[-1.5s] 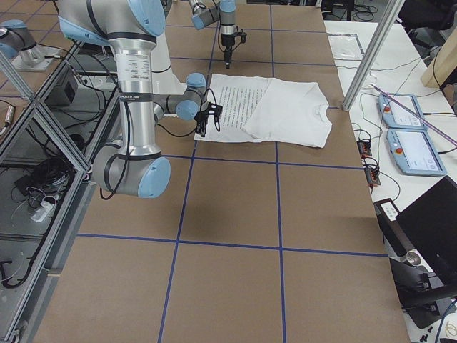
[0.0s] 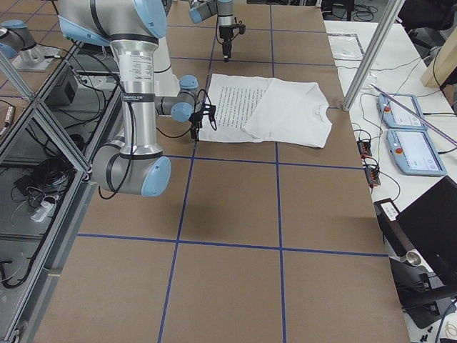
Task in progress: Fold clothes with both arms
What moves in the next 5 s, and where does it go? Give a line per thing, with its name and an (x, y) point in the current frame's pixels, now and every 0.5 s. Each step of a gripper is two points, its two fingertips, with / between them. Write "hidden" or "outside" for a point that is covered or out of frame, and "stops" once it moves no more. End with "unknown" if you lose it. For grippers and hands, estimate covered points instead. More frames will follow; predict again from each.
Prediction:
robot's left gripper: (229, 59)/(227, 63) (229, 59)/(226, 63) (229, 59)/(226, 63) (229, 59)/(227, 63) (229, 59)/(227, 63) (229, 59)/(227, 63) (227, 60)/(225, 64) (213, 68)/(211, 74) (215, 70)/(214, 78) stops
robot's right gripper: (200, 128)/(197, 141) (204, 131)/(200, 143) (203, 133)/(200, 144) (201, 134)/(199, 142) (202, 133)/(200, 139) (201, 135)/(201, 136) (202, 133)/(202, 133) (204, 129)/(204, 130) stops

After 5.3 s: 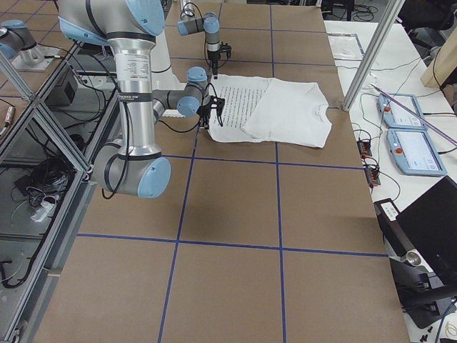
white printed T-shirt: (266, 111) (266, 110) (266, 110) (260, 107) (246, 101) (249, 102) (256, 103) (264, 102) (270, 101) stops
robot's left gripper: (216, 73)/(216, 79) (216, 75)/(216, 78) (215, 73)/(215, 74) (211, 65)/(211, 65) (193, 56)/(193, 56) (201, 55)/(201, 55) (233, 51)/(233, 51) (260, 47)/(260, 47) (279, 56)/(279, 56) (289, 64)/(289, 64) (290, 66)/(290, 66)
robot's right gripper: (207, 128)/(207, 129) (207, 129)/(207, 130) (208, 129)/(208, 129) (202, 124)/(202, 124) (184, 113)/(184, 113) (196, 109)/(196, 109) (229, 111)/(229, 112) (267, 112)/(266, 113) (291, 119)/(291, 120) (295, 123)/(295, 124) (294, 116)/(294, 117)

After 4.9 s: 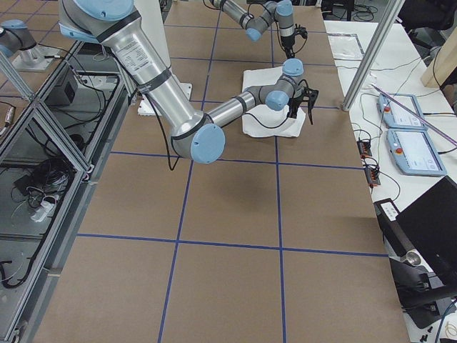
white printed T-shirt: (272, 104) (272, 104) (272, 105) (272, 105) (272, 105) (272, 105) (272, 105) (268, 108) (253, 116) (238, 124) (231, 125)
robot's left gripper: (290, 65)/(290, 66) (289, 65)/(290, 67) (286, 58)/(290, 64) (283, 56)/(287, 63) (283, 56)/(287, 63) (283, 56)/(287, 63) (284, 56)/(288, 62) (285, 55)/(288, 62) (284, 56)/(288, 63) (281, 60)/(284, 67) (280, 62)/(283, 69)
robot's right gripper: (294, 118)/(294, 118) (295, 112)/(292, 119) (284, 106)/(278, 121) (264, 117)/(258, 131) (256, 120)/(249, 132) (250, 121)/(243, 133) (248, 125)/(243, 135) (244, 134)/(244, 134) (230, 139)/(229, 139) (194, 131)/(194, 132) (170, 125)/(168, 128)

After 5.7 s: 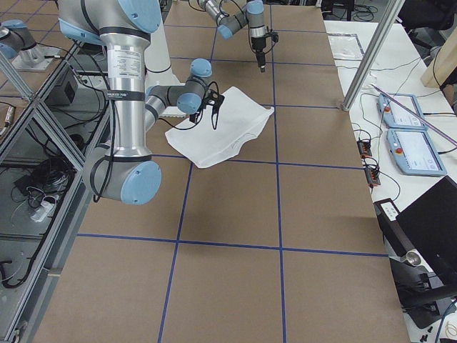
white printed T-shirt: (219, 126) (219, 126) (219, 126) (220, 126) (223, 124) (225, 123) (236, 118) (251, 111) (266, 105) stops
robot's left gripper: (262, 67)/(264, 72) (232, 84)/(237, 89) (226, 87)/(231, 93) (227, 87)/(232, 93) (229, 91)/(232, 94) (235, 91)/(236, 91) (259, 80)/(260, 80) (285, 79)/(286, 79) (301, 83)/(301, 83) (304, 79)/(307, 82) (306, 66)/(311, 71)
robot's right gripper: (201, 110)/(193, 124) (227, 102)/(219, 117) (233, 99)/(225, 115) (234, 98)/(226, 114) (235, 99)/(226, 115) (235, 99)/(227, 115) (239, 99)/(231, 114) (243, 93)/(235, 109) (244, 92)/(236, 108) (245, 97)/(237, 112) (250, 97)/(243, 113)

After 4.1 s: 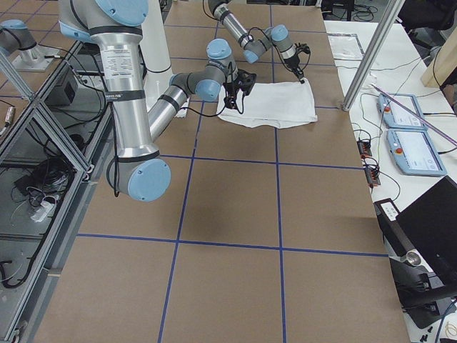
robot's left gripper: (302, 83)/(302, 83) (305, 78)/(309, 81) (305, 65)/(309, 70) (282, 55)/(284, 57) (270, 49)/(271, 51) stops
robot's right gripper: (244, 92)/(235, 109) (245, 97)/(237, 113) (250, 97)/(245, 113) (257, 101)/(255, 114) (257, 102)/(256, 113) (244, 106)/(244, 116) (242, 108)/(243, 117) (242, 111)/(243, 119) (243, 113)/(243, 121) (243, 118)/(244, 126) (242, 126)/(243, 134)

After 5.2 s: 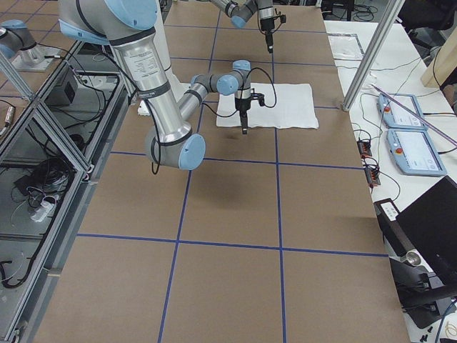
robot's left gripper: (269, 52)/(271, 54) (266, 54)/(268, 57) (248, 70)/(252, 73) (229, 78)/(235, 82) (224, 78)/(230, 84) (225, 81)/(230, 87) stops
robot's right gripper: (243, 125)/(245, 134) (241, 114)/(243, 124) (237, 104)/(238, 115) (234, 100)/(234, 113) stops

